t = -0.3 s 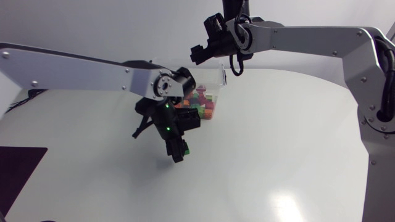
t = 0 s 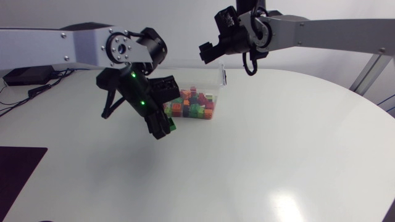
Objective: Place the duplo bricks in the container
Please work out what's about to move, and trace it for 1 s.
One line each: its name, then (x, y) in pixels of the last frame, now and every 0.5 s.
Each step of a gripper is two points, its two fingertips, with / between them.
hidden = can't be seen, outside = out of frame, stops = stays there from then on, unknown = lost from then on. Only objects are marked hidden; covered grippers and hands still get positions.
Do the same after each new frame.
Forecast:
green duplo brick: (170, 125) (169, 73) (174, 54)
robot's left gripper: (165, 129)/(168, 137) (164, 78)/(170, 84) (170, 58)/(177, 62)
robot's right gripper: (200, 56)/(221, 46) (232, 73)/(258, 60) (251, 94)/(280, 81)

